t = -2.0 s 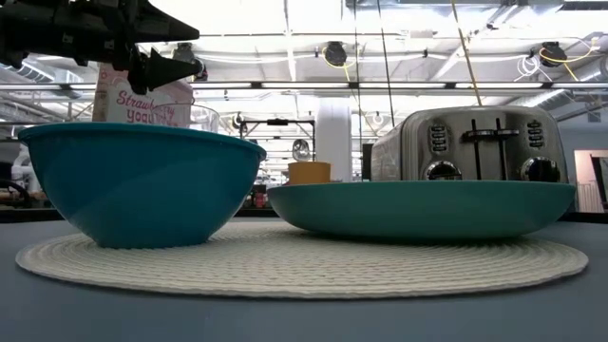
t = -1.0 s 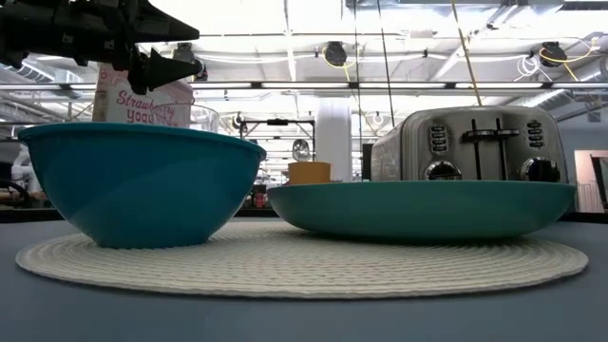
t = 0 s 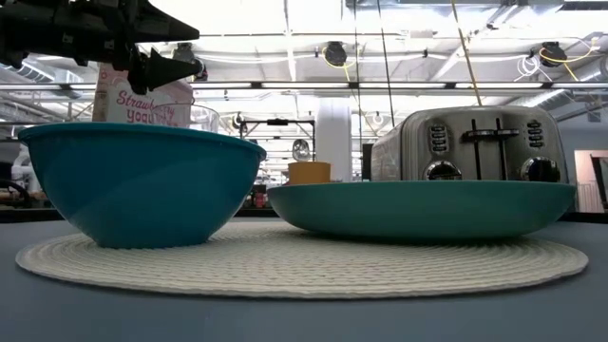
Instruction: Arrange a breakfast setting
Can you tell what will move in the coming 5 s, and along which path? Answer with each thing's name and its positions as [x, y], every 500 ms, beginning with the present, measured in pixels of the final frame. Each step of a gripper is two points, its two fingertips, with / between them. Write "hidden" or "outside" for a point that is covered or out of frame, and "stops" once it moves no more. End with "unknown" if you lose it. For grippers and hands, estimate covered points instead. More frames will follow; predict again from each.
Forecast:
dark red round fruit: hidden hidden hidden hidden [514, 2] [432, 37] [319, 88] [309, 108] [309, 104] [309, 101] [309, 98]
robot's left gripper: [201, 68]/[199, 33] [201, 68]/[199, 33] [201, 68]/[199, 33] [201, 68]/[199, 33] [201, 68]/[199, 33] [201, 69]/[199, 33] [201, 68]/[199, 33] [202, 64]/[199, 29] [226, 47]/[227, 20] [270, 21]/outside [278, 73]/[293, 59]
robot's right gripper: outside outside outside outside outside outside/[374, 43] [294, 79]/[313, 113] [292, 91]/[310, 124] [292, 91]/[311, 123] [292, 88]/[311, 121] [292, 87]/[312, 118]

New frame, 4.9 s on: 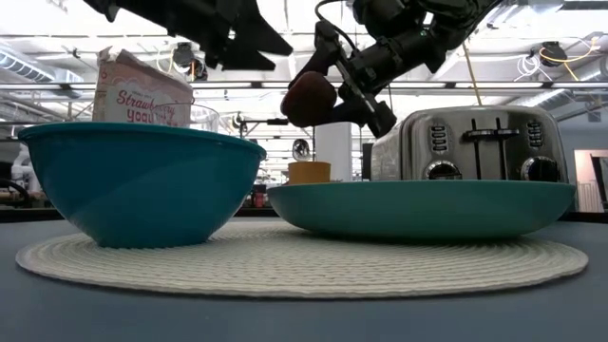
dark red round fruit: [309, 99] [308, 97] [306, 95] [304, 91] [304, 90] [303, 91] [302, 90] [302, 91] [303, 92] [303, 91] [301, 72]
robot's left gripper: [276, 66]/[291, 50] [286, 92]/[301, 84] [291, 96]/[307, 87] [300, 82]/[312, 71] [299, 85]/[309, 77] [299, 85]/[309, 77] [299, 84]/[309, 77] [299, 85]/[309, 77] [300, 85]/[309, 77] [299, 86]/[309, 77] [292, 74]/[302, 60]
robot's right gripper: [292, 88]/[311, 119] [291, 86]/[311, 117] [289, 81]/[307, 112] [288, 78]/[305, 109] [288, 78]/[305, 110] [287, 76]/[305, 112] [285, 71]/[302, 107] [286, 73]/[302, 110] [286, 70]/[305, 112] [286, 60]/[307, 115] [311, 21]/[317, 74]

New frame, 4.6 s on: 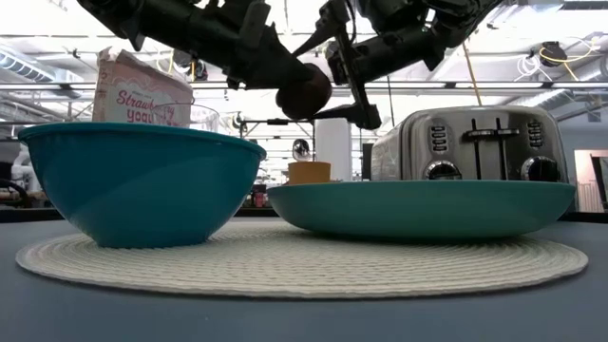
dark red round fruit: [303, 91] [300, 67] [298, 43] [297, 38] [297, 37] [296, 38] [296, 39] [296, 41] [299, 44] [311, 62] [303, 85]
robot's left gripper: [299, 85]/[310, 75] [293, 67]/[301, 49] [295, 46]/[294, 11] [295, 45]/[294, 9] [295, 45]/[294, 9] [295, 46]/[294, 9] [295, 47]/[294, 10] [295, 47]/[295, 12] [295, 51]/[296, 12] [285, 65]/[289, 22] [231, 43]/[229, 5]
robot's right gripper: [289, 56]/[308, 111] [316, 10]/[318, 61] outside outside [323, 7]/[294, 9] [319, 35]/[288, 26] [311, 40]/[290, 31] [309, 42]/[291, 33] [312, 46]/[294, 37] [321, 60]/[305, 57] [292, 53]/[286, 51]

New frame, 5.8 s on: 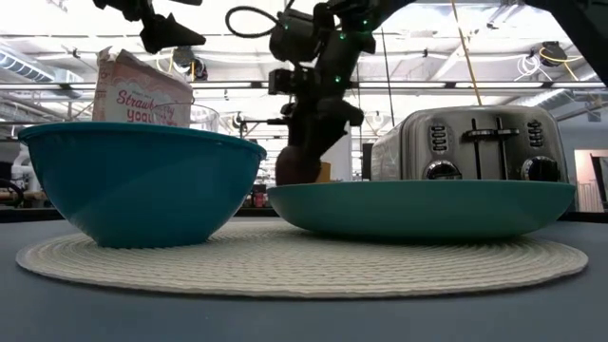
dark red round fruit: [297, 173] [292, 169] [292, 174] [294, 185] [297, 196] [297, 196] [297, 196] hidden hidden hidden hidden
robot's right gripper: [303, 166]/[291, 162] [300, 161]/[285, 161] [303, 179]/[287, 177] [310, 191]/[293, 188] [308, 191]/[290, 186] [306, 190]/[289, 186] [309, 191]/[287, 186] [292, 183]/[273, 176] [280, 118]/[271, 109] [304, 61]/[317, 62] [305, 101]/[325, 107]

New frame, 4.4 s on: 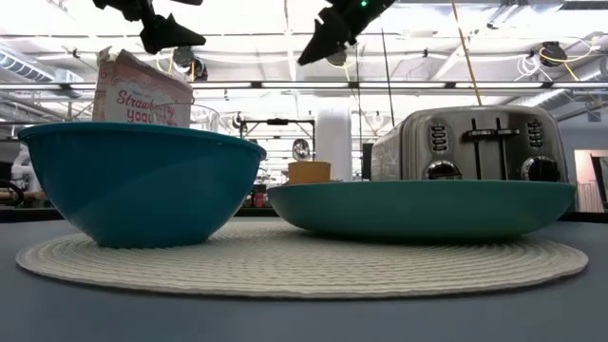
orange cup: [309, 188] [309, 188] [309, 188] [309, 188] [309, 188] [309, 187] [307, 186] [304, 187] [300, 189] [297, 184] [300, 175]
metal spoon: [306, 175] [306, 175] [306, 175] [306, 175] [306, 175] [306, 174] [305, 172] [301, 171] [296, 167] [299, 160] [302, 151]
robot's left gripper: [205, 43]/[200, 4] [205, 43]/[200, 4] [205, 43]/[200, 4] [205, 42]/[200, 2] [205, 42]/[200, 2] [205, 42]/[200, 1] [205, 42]/[200, 2] [205, 42]/[200, 2] [205, 42]/[200, 2] [221, 39]/[223, 6] [245, 47]/[251, 18]
robot's right gripper: [300, 62]/[310, 62] [306, 97]/[324, 100] [306, 108]/[325, 120] [293, 124]/[315, 131] [299, 145]/[322, 153] [293, 163]/[315, 172] [288, 159]/[310, 167] [291, 176]/[307, 182] [296, 175]/[306, 178] [300, 175]/[303, 176] [303, 160]/[306, 160]

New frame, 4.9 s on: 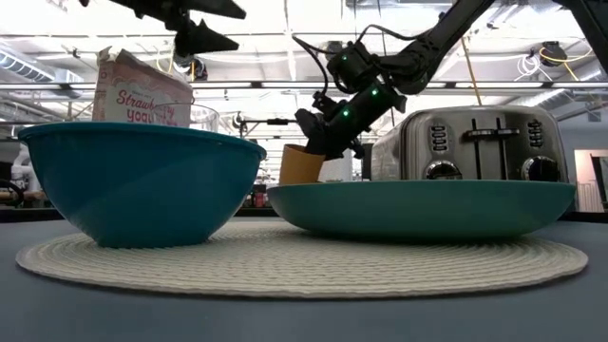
robot's left gripper: [238, 49]/[244, 18] [265, 59]/[276, 37] [276, 99]/[293, 82] [292, 113]/[307, 99] [305, 125]/[317, 114] [303, 137]/[314, 129] [303, 140]/[311, 132] [304, 139]/[311, 131] [305, 138]/[311, 130] [308, 136]/[310, 133] [308, 134]/[308, 134]
robot's right gripper: [303, 161]/[305, 162] [307, 165]/[310, 166] [305, 165]/[307, 166] [305, 165]/[307, 166] [304, 167]/[306, 168] [305, 169]/[307, 170] [301, 167]/[302, 167] [292, 155]/[293, 156] [289, 153]/[290, 154] [288, 151]/[289, 152] [291, 154]/[293, 155]

